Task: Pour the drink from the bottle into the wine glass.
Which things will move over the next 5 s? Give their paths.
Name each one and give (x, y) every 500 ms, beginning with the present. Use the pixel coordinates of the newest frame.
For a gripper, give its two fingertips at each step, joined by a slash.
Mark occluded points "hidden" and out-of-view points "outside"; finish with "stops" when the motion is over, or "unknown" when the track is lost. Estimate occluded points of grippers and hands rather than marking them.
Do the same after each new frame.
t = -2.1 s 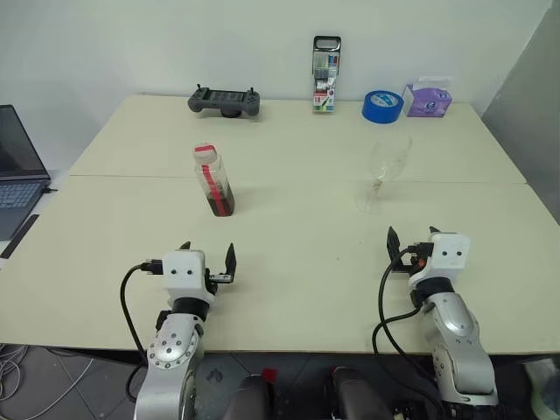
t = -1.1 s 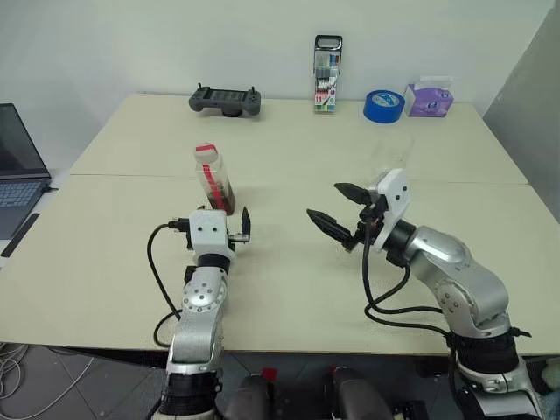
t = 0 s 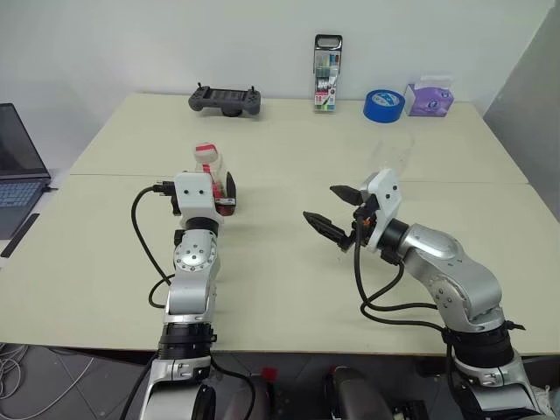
clear bottle with dark drink: (214, 182) (214, 182) (214, 182) (214, 182) (215, 182) (228, 186) (277, 208) (291, 216) (297, 217) (313, 228) (326, 236)
bottle cap with red stripe: (205, 152) (205, 152) (205, 152) (205, 152) (205, 152) (221, 156) (275, 177) (293, 186) (299, 187) (315, 196) (329, 203)
left gripper: (186, 171)/(228, 171) (190, 165)/(232, 165) (192, 161)/(234, 161) (191, 159)/(232, 159) (193, 159)/(232, 159) (213, 164)/(238, 165) (267, 183)/(293, 193) (283, 191)/(306, 210) (289, 192)/(313, 210) (309, 201)/(331, 221) (327, 207)/(346, 231)
right gripper: (303, 212)/(330, 187) (303, 216)/(329, 191) (302, 220)/(329, 195) (301, 221)/(327, 196) (301, 222)/(326, 197) (299, 215)/(326, 191) (296, 185)/(326, 166) (284, 196)/(313, 178) (285, 188)/(306, 175) (302, 201)/(313, 183) (317, 210)/(327, 185)

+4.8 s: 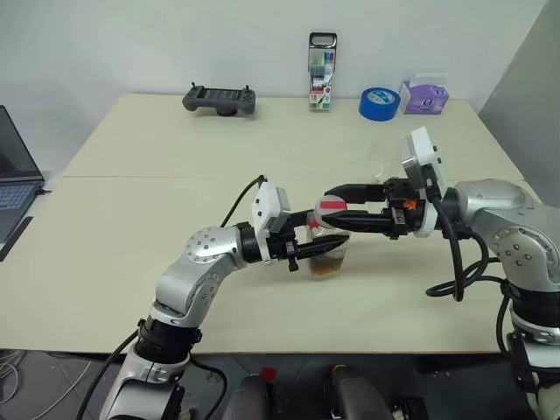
clear bottle with dark drink: (328, 241) (324, 230) (325, 222) (326, 220) (326, 220) (329, 225) (329, 225) (329, 225) (329, 225) (327, 219) (332, 219)
bottle cap with red stripe: (331, 208) (326, 196) (327, 188) (327, 187) (328, 188) (332, 192) (332, 194) (332, 194) (333, 192) (331, 189) (337, 189)
left gripper: (331, 211)/(349, 236) (322, 201)/(342, 224) (322, 194)/(343, 216) (323, 192)/(344, 215) (323, 192)/(344, 215) (326, 197)/(347, 219) (327, 198)/(348, 220) (327, 197)/(348, 220) (326, 197)/(347, 220) (324, 192)/(347, 213) (331, 192)/(354, 213)
right gripper: (321, 218)/(324, 193) (311, 198)/(332, 173) (307, 199)/(339, 174) (302, 194)/(332, 173) (304, 192)/(331, 174) (312, 199)/(331, 180) (316, 214)/(332, 183) (316, 215)/(332, 176) (308, 194)/(335, 163) (300, 198)/(338, 176) (310, 200)/(342, 181)

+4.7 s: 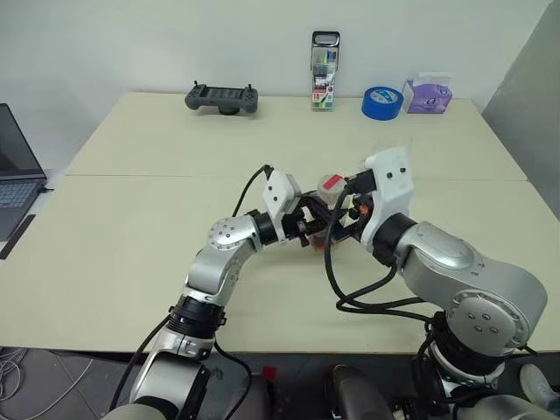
clear bottle with dark drink: (327, 216) (336, 220) (344, 224) (350, 228) (342, 225) (335, 222) (333, 221) (333, 221) stops
bottle cap with red stripe: (332, 186) (341, 191) (351, 196) (358, 200) (349, 196) (340, 192) (339, 190) (338, 189) (337, 189) stops
left gripper: (325, 189)/(348, 209) (335, 194)/(357, 216) (345, 198)/(366, 222) (352, 202)/(373, 228) (342, 198)/(364, 223) (333, 194)/(355, 217) (331, 193)/(353, 216) stops
right gripper: (300, 196)/(340, 178) (316, 202)/(343, 182) (333, 208)/(346, 185) (346, 214)/(347, 190) (336, 217)/(341, 183) (326, 220)/(336, 176) (321, 209)/(335, 166) (315, 199)/(334, 162) (314, 197)/(335, 161) (327, 201)/(346, 165) (342, 199)/(361, 163)

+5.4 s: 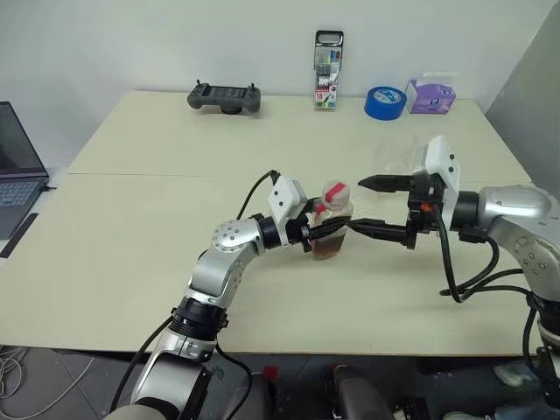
clear bottle with dark drink: (331, 222) (332, 222) (332, 222) (333, 222) (333, 220) (333, 220) (326, 214) (297, 195) (247, 177) (215, 175) (207, 174)
bottle cap with red stripe: (336, 193) (337, 192) (337, 192) (338, 192) (368, 136) (454, 220) (444, 240) (437, 242) hidden hidden hidden
left gripper: (329, 196)/(351, 217) (330, 196)/(352, 216) (330, 196)/(352, 216) (330, 196)/(352, 216) (331, 193)/(353, 214) (331, 193)/(353, 215) (323, 188)/(347, 207) (288, 172)/(314, 183) (235, 156)/(263, 160) (201, 156)/(232, 157) (188, 178)/(222, 182)
right gripper: (346, 223)/(358, 183) (326, 185)/(348, 157) (316, 203)/(339, 178) (321, 199)/(342, 181) (347, 138)/(374, 127) (439, 216)/(462, 213) (432, 238)/(458, 233) (427, 199)/(468, 194) (353, 183)/(390, 172) (296, 196)/(327, 177) (299, 201)/(329, 182)

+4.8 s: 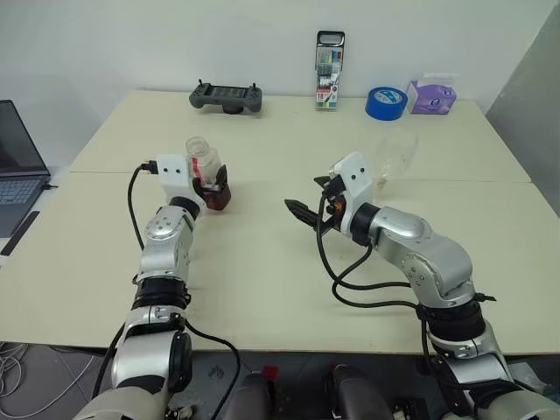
clear wine glass: (385, 169) (385, 169) (385, 169) (385, 169) (387, 166) (360, 164) (308, 190) (301, 200) (309, 199) (314, 204) (314, 204)
left gripper: (192, 162)/(224, 165) (184, 203)/(220, 209) (252, 209)/(280, 230) (276, 213)/(301, 239) (273, 213)/(298, 237) (236, 228)/(261, 254) (216, 243)/(239, 273) (209, 242)/(231, 273) (210, 236)/(233, 268) (211, 237)/(235, 268) (178, 224)/(210, 243)
right gripper: (284, 199)/(313, 178) (321, 202)/(352, 187) (351, 198)/(388, 192) (362, 189)/(400, 187) (371, 181)/(391, 179) (342, 180)/(353, 180) (293, 211)/(306, 209) (292, 219)/(303, 216) (301, 217)/(312, 213) (291, 230)/(326, 212) (298, 241)/(324, 217)

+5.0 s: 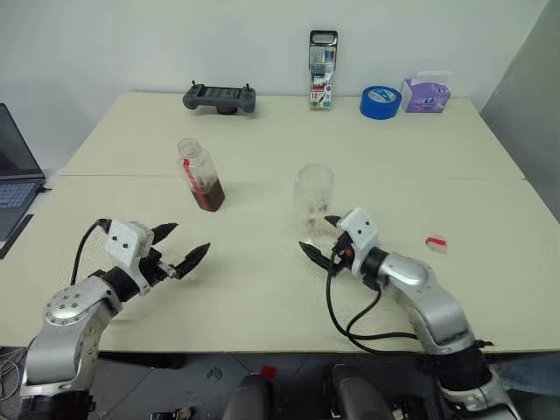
clear bottle with dark drink: (204, 175) (204, 175) (204, 175) (204, 175) (204, 175) (204, 175) (237, 145) (269, 135) (287, 137) (298, 132) (294, 125)
left gripper: (178, 224)/(210, 243) (163, 186)/(203, 197) (173, 177)/(212, 188) (178, 161)/(217, 167) (183, 156)/(217, 160) (188, 151)/(217, 154) (228, 119)/(258, 132) (280, 107)/(300, 130) (311, 112)/(318, 141) (325, 115)/(319, 146) (324, 111)/(316, 144)
right gripper: (298, 241)/(324, 217) (357, 191)/(380, 149) (328, 173)/(347, 132) (318, 173)/(339, 135) (323, 176)/(345, 138) (327, 178)/(352, 142) (366, 204)/(398, 177) (384, 234)/(420, 204) (383, 242)/(420, 203) (376, 238)/(413, 196) (373, 234)/(410, 192)

